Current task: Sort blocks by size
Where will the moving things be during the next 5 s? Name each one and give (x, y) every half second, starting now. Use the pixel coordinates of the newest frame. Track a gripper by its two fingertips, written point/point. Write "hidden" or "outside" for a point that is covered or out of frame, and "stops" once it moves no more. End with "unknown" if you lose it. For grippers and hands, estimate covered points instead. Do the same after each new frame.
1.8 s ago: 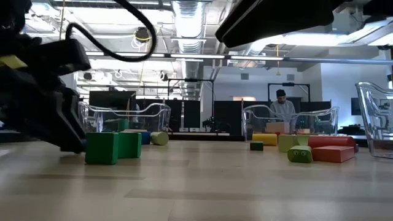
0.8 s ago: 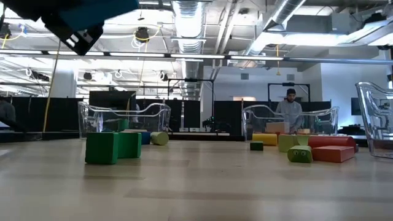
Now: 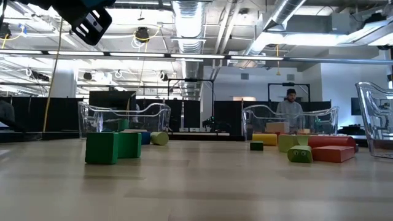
blue rectangular block: (97, 0) hidden hidden hidden hidden hidden hidden (212, 1) (326, 10) hidden hidden
robot's left gripper: outside outside outside outside outside outside outside (107, 27)/(78, 2) (103, 45)/(78, 27) (109, 46)/(89, 30) (109, 47)/(89, 31)

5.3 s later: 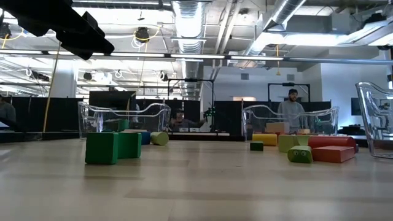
robot's left gripper: (110, 47)/(90, 31) (110, 49)/(91, 33) (110, 49)/(91, 33) (109, 51)/(90, 36) (107, 56)/(88, 43) (79, 88)/(58, 79) outside outside outside outside outside
robot's right gripper: outside outside outside outside outside/(374, 10) outside (296, 17)/(278, 29) (292, 21)/(276, 32) (292, 19)/(275, 31) (291, 19)/(275, 30) (288, 20)/(272, 31)

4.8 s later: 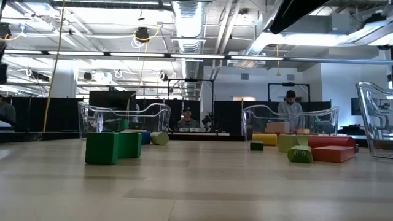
green cylinder: hidden hidden hidden (9, 140) (10, 140) (9, 140) (7, 140) (4, 141) (2, 141) stops
green cube: (102, 148) (102, 148) (102, 148) (102, 148) (102, 148) (103, 148) (109, 147) (112, 147) stops
green cube: (128, 145) (128, 145) (128, 145) (128, 145) (128, 145) (129, 145) (133, 145) stops
robot's left gripper: outside outside outside (25, 134)/outside (28, 137)/outside (17, 137)/outside (3, 142)/outside outside outside outside outside

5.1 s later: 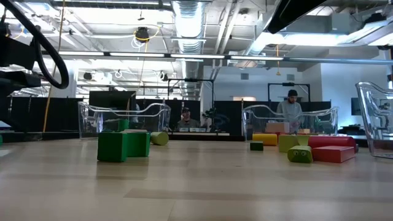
green cylinder: (0, 140) (0, 140) (0, 140) (2, 140) (5, 141) (45, 83) (101, 25) (129, 14) (137, 32) (139, 44) (138, 67)
robot's left gripper: outside outside outside outside outside (37, 97)/(19, 98) (104, 33)/(94, 29) (123, 34)/(115, 32) (134, 39)/(127, 39) (131, 50)/(130, 52) (128, 72)/(128, 74)
robot's right gripper: (284, 21)/(269, 31) (285, 20)/(270, 30) (284, 20)/(269, 31) (283, 21)/(268, 31) (283, 21)/(269, 31) (280, 17)/(265, 27) outside outside outside (177, 13)/(181, 18) outside/(185, 7)

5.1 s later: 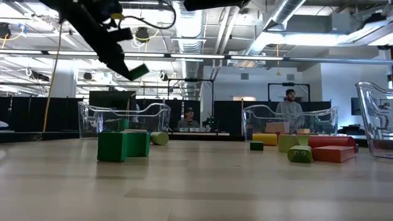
green cylinder: (138, 72) (145, 91) (149, 102) (148, 103) (148, 104) (148, 114) (146, 130) (146, 133) stops
robot's left gripper: (129, 77)/(130, 78) (137, 97)/(138, 98) (139, 104)/(141, 105) (138, 106)/(140, 106) (138, 106)/(140, 106) (139, 105)/(142, 105) (143, 99)/(145, 99) (137, 42)/(135, 35) (95, 30)/(78, 14) (96, 43)/(78, 30) (106, 74)/(88, 67)
robot's right gripper: outside/(185, 6) outside/(185, 8) outside/(186, 5) outside/(185, 5) outside/(185, 5) outside/(186, 5) outside/(186, 6) (187, 1)/(189, 11) (194, 13)/(194, 20) (195, 25)/(196, 30) (177, 107)/(180, 101)

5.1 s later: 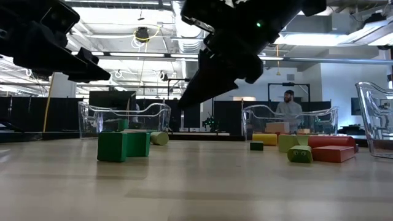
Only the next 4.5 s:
robot's left gripper: (107, 76)/(89, 70) (117, 82)/(99, 79) (126, 92)/(108, 92) (127, 87)/(107, 88) (130, 78)/(110, 82) (133, 72)/(114, 75) stops
robot's right gripper: (178, 109)/(180, 103) (215, 115)/(216, 109) (255, 117)/(262, 112) (250, 124)/(261, 119) (258, 105)/(271, 107) (212, 80)/(222, 92) (239, 86)/(248, 99) (230, 96)/(243, 105) (221, 122)/(236, 128) (235, 130)/(251, 132)

